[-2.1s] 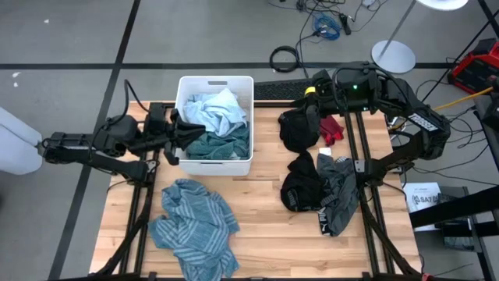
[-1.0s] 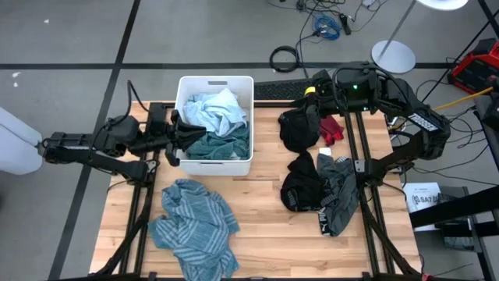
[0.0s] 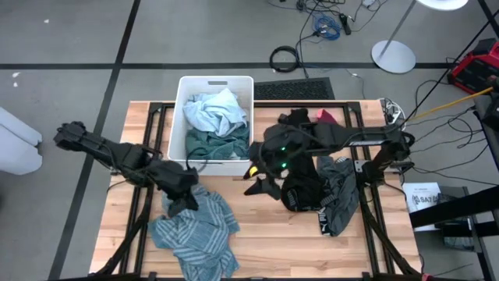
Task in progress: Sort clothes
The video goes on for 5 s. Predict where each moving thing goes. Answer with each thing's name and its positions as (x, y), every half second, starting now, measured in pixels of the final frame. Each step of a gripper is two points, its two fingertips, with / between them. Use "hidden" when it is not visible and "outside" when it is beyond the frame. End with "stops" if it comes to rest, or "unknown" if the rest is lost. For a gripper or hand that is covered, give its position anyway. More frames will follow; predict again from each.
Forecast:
blue striped towel: (196, 229) (196, 229) (196, 229) (196, 229) (202, 229) (201, 219) (200, 212) (204, 200) (207, 190) stops
robot's left gripper: (198, 207)/(198, 210) (189, 211)/(190, 217) (191, 203)/(193, 213) (197, 209)/(197, 209) (209, 207)/(209, 207) (187, 189)/(186, 189) (186, 185)/(185, 185) (197, 161)/(197, 161) (199, 130)/(199, 131) (195, 129)/(195, 129) (195, 133)/(195, 133)
robot's right gripper: (245, 192)/(244, 178) (245, 195)/(245, 181) (245, 194)/(245, 180) (249, 195)/(249, 181) (250, 206)/(248, 191) (247, 205)/(244, 189) (270, 230)/(268, 216) (251, 239)/(252, 228) (238, 224)/(242, 214) (228, 232)/(233, 223) (240, 230)/(240, 230)

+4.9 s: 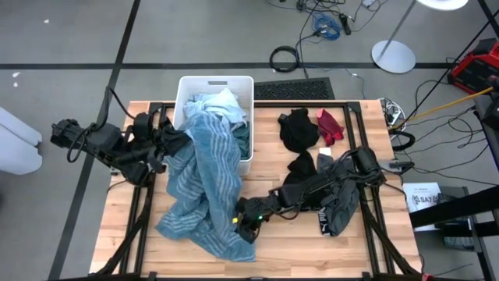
blue striped towel: (206, 190) (214, 180) (227, 162) (229, 174) (252, 224) (248, 222) stops
robot's left gripper: (195, 132)/(195, 133) (195, 138)/(195, 138) (179, 130)/(179, 131) (185, 174)/(184, 175) (207, 222)/(207, 223) (225, 204)/(225, 204) (225, 200)/(226, 201) (223, 196)/(228, 204) (212, 183)/(216, 191) (207, 169)/(209, 177) (212, 157)/(214, 167)
robot's right gripper: (236, 232)/(236, 232) (261, 201)/(261, 201) (284, 138)/(284, 138) (291, 150)/(291, 150) (303, 211)/(303, 211) (290, 207)/(290, 207) (272, 204)/(272, 204) (270, 200)/(272, 196) (270, 205)/(277, 196) (294, 216)/(304, 207) (293, 225)/(306, 217)

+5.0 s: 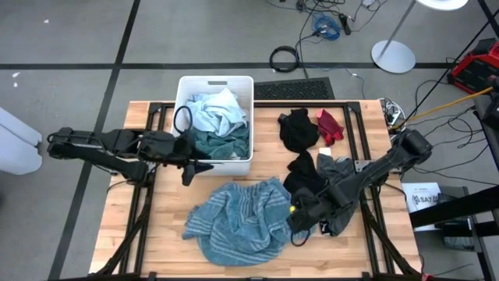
blue striped towel: (247, 222) (246, 223) (250, 221) (242, 205) (241, 213) (240, 215) (240, 215) (239, 214) (250, 214) (270, 216) (274, 173)
robot's right gripper: (293, 225)/(306, 217) (292, 237)/(303, 232) (303, 221)/(303, 221) (265, 191)/(265, 191) (243, 212)/(244, 212) (239, 221)/(242, 219) (234, 223)/(246, 217) (243, 214)/(257, 207) (248, 220)/(260, 213) (275, 222)/(276, 220) (279, 176)/(281, 175)

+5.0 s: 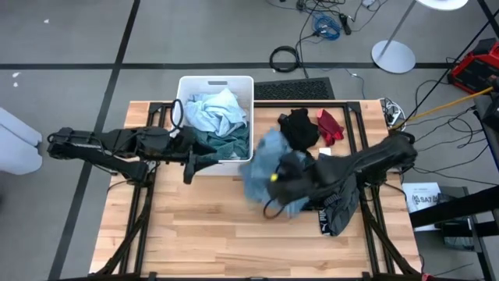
blue striped towel: (274, 173) (253, 89) (221, 101) (223, 123) (224, 133) (225, 133) (225, 132) (228, 133) (225, 144) stops
white plastic bin: (212, 126) (212, 126) (212, 126) (219, 136) (223, 143) stops
robot's left gripper: (217, 151)/(218, 161) (216, 144)/(219, 154) (217, 142)/(220, 151) (216, 139)/(220, 147) (216, 139)/(220, 147) (212, 128)/(217, 136) (212, 111)/(219, 117) (232, 136)/(237, 144) (221, 162)/(225, 170) (224, 169)/(228, 177) (229, 150)/(234, 159)
robot's right gripper: (279, 176)/(281, 175) (261, 100)/(263, 99) (230, 100)/(231, 99) (226, 130)/(226, 129) (227, 128)/(232, 121) (234, 136)/(241, 123) (240, 121)/(249, 106) (278, 106)/(288, 91) (283, 111)/(294, 96) (282, 116)/(293, 101) (283, 118)/(294, 103)

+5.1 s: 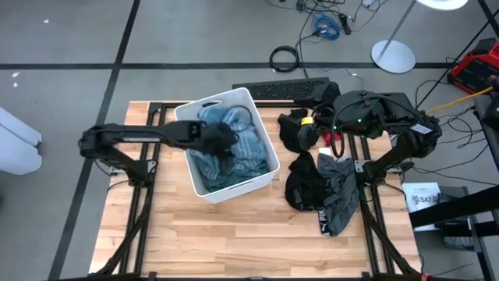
gray boxer shorts: (338, 194) (338, 194) (338, 194) (338, 194) (338, 194) (337, 194) (330, 187) (305, 159) (296, 141) (288, 127) (286, 134)
black underwear: (305, 184) (305, 184) (305, 184) (305, 184) (305, 184) (305, 185) (301, 186) (294, 186) stops
robot's left gripper: (229, 146)/(234, 155) (213, 129)/(218, 139) (206, 120)/(211, 130) (213, 122)/(217, 132) (217, 121)/(222, 130) (218, 125)/(223, 134) (219, 129)/(223, 138) (219, 129)/(223, 139) (230, 127)/(234, 137) (257, 133)/(258, 142) (267, 130)/(269, 139)
robot's right gripper: (283, 118)/(294, 103) (293, 127)/(305, 113) (311, 180)/(323, 170) (317, 193)/(331, 186) (329, 173)/(345, 176) (325, 168)/(336, 170) (313, 168)/(314, 168) (301, 130)/(301, 130) (298, 87)/(298, 87) (297, 87)/(297, 87) (298, 101)/(298, 101)

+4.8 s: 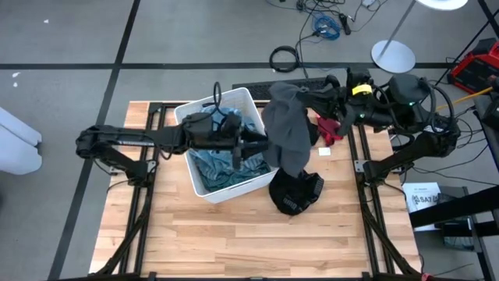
gray boxer shorts: (286, 130) (287, 141) (286, 148) (286, 147) (282, 152) (275, 186) (255, 187) (232, 188) (236, 195) (241, 189) (242, 188)
robot's left gripper: (267, 137)/(268, 146) (264, 132)/(266, 143) (265, 145)/(262, 155) (270, 141)/(267, 151) (261, 143)/(260, 143) (221, 164)/(220, 164) (207, 161)/(207, 161) (212, 161)/(212, 161) (219, 168)/(218, 168) (239, 162)/(238, 162) (242, 164)/(241, 165)
robot's right gripper: (297, 95)/(297, 95) (298, 106)/(298, 106) (299, 109)/(299, 109) (299, 109)/(299, 109) (300, 129)/(300, 129) (319, 176)/(319, 176) (313, 162)/(307, 154) (276, 166)/(278, 152) (246, 187)/(250, 176) (250, 178)/(252, 167) (246, 174)/(248, 160)

